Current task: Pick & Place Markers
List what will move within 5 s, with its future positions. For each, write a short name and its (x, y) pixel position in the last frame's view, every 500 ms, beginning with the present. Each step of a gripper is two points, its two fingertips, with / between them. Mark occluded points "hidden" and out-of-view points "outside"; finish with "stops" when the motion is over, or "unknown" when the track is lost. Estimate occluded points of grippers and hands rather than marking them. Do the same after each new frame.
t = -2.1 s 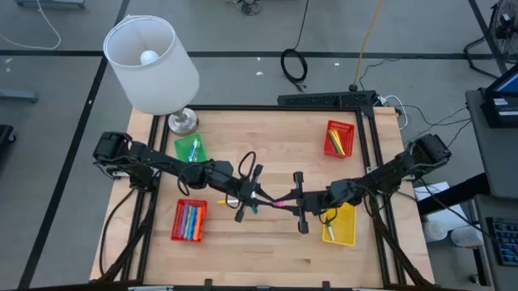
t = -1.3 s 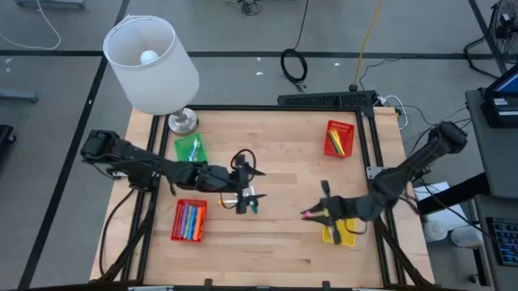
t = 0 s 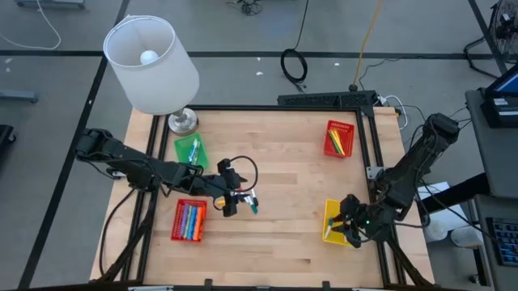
yellow-capped marker: (229, 202) hidden hidden hidden (257, 207) (266, 208) (272, 205) (274, 205) (276, 206) (286, 209) (322, 215)
robot's left gripper: (248, 181)/(250, 194) (233, 187)/(234, 199) (229, 198)/(229, 210) (226, 206)/(226, 207) (252, 203)/(252, 205) (273, 212)/(272, 214) (276, 204)/(275, 205) (276, 204)/(275, 206) (275, 207)/(274, 209) (273, 198)/(269, 207) (248, 181)/(249, 189)
robot's right gripper: (332, 229)/(333, 222) (320, 220)/(319, 210) (315, 216)/(315, 206) (315, 216)/(315, 206) (304, 205)/(305, 195) (285, 205)/(285, 195) (286, 210)/(286, 197) (272, 214)/(271, 201) (272, 209)/(272, 208) (282, 206)/(282, 205) (320, 220)/(319, 218)

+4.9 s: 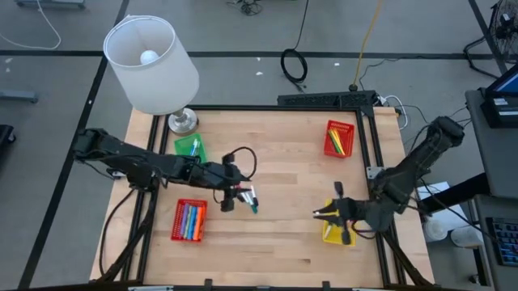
yellow-capped marker: (318, 213) (337, 223) (337, 231) (340, 228) stops
red-capped marker: (236, 192) (236, 192) (236, 192) (238, 191) (248, 188) (253, 186) stops
robot's left gripper: (252, 181)/(251, 190) (245, 185)/(245, 193) (245, 186)/(245, 194) (242, 184)/(242, 192) (240, 195)/(239, 203) (239, 189)/(238, 196) (238, 179)/(239, 186) (227, 186)/(232, 191) (227, 187)/(232, 191) (226, 188)/(230, 194) (230, 191)/(231, 192)
robot's right gripper: (313, 215)/(313, 214) (335, 225)/(335, 223) (337, 227)/(337, 219) (324, 228)/(322, 218) (320, 221)/(319, 210) stops

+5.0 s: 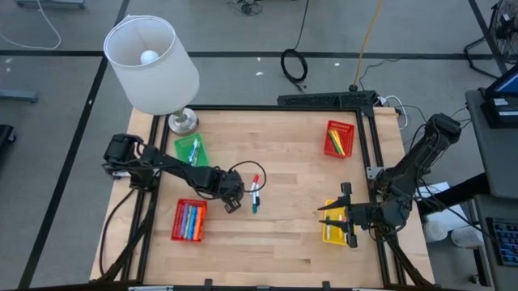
black-capped marker: hidden (270, 201) (282, 187) (283, 189) (286, 192) (299, 195) (318, 208) (338, 222) (343, 225) (340, 227) (338, 230)
robot's left gripper: (230, 191)/(231, 192) (270, 200)/(270, 202) (281, 187)/(280, 189) (281, 190)/(280, 192) (281, 192)/(280, 194) (279, 186)/(276, 196) (273, 183)/(271, 194) (260, 182)/(257, 194) (256, 172)/(255, 185) (254, 175)/(254, 187) (252, 178)/(256, 186)
robot's right gripper: (319, 220)/(318, 210) (299, 206)/(299, 195) (286, 195)/(287, 180) (279, 199)/(278, 186) (278, 193)/(278, 191) (292, 195)/(292, 193) (329, 233)/(328, 231) (337, 234)/(337, 232) (339, 228)/(338, 225) (334, 225)/(333, 218) (320, 211)/(320, 203)

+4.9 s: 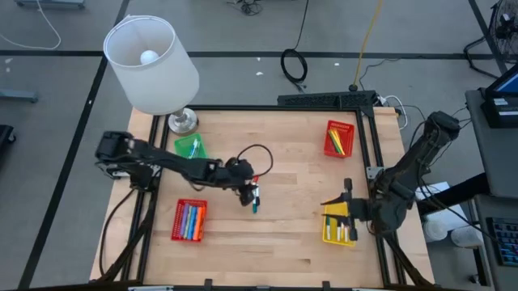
red-capped marker: (254, 184) (254, 184) (251, 182) (257, 182) (270, 188) (274, 196) (274, 200) (275, 202) (286, 203) (298, 204) (315, 212)
robot's left gripper: (254, 178)/(258, 186) (249, 180)/(254, 187) (237, 182)/(242, 188) (243, 183)/(244, 184) (274, 190)/(274, 192) (273, 198)/(272, 199) (273, 200)/(272, 202) (272, 202)/(271, 203) (275, 194)/(272, 202) (270, 175)/(268, 191) (244, 156)/(247, 171)
robot's right gripper: (322, 214)/(321, 206) (317, 205)/(317, 196) (316, 204)/(317, 195) (316, 202)/(316, 193) (311, 197)/(312, 188) (291, 198)/(292, 189) (272, 212)/(271, 195) (271, 205)/(270, 199) (270, 203)/(269, 201) (279, 204)/(279, 202) (313, 218)/(313, 216)

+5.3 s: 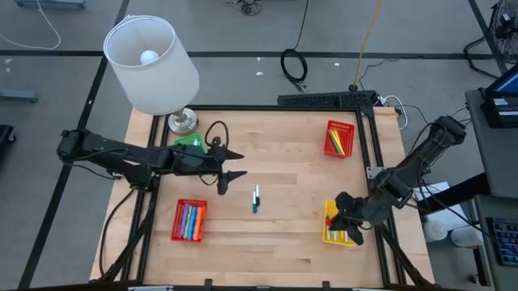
red-capped marker: (331, 224) (338, 227) (336, 239) stops
robot's left gripper: (244, 157)/(247, 172) (243, 158)/(246, 173) (243, 158)/(246, 173) (248, 172)/(252, 185) (251, 199)/(252, 211) (253, 195)/(257, 208) (244, 191)/(253, 201) (241, 194)/(249, 205) (233, 201)/(241, 213) (232, 201)/(239, 213) (237, 207)/(237, 208)
robot's right gripper: (328, 229)/(328, 227) (335, 231)/(336, 229) (336, 230)/(336, 227) (329, 235)/(327, 231) (318, 215)/(317, 209) (312, 202)/(312, 197) (312, 195)/(312, 190) stops

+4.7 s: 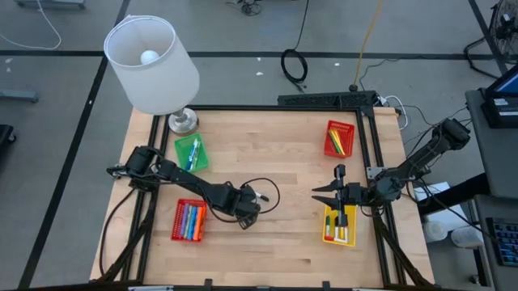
teal-capped marker: hidden hidden hidden (286, 216) (290, 215) (291, 216) (311, 225) (337, 230) (335, 225) stops
robot's left gripper: (233, 204)/(237, 211) (238, 206)/(238, 208) (271, 211)/(271, 213) (286, 219)/(285, 221) (287, 222)/(286, 224) (289, 212)/(288, 214) (289, 212)/(288, 214) (288, 217)/(288, 217) (287, 217)/(287, 217) (265, 189)/(266, 196) (259, 186)/(257, 195)

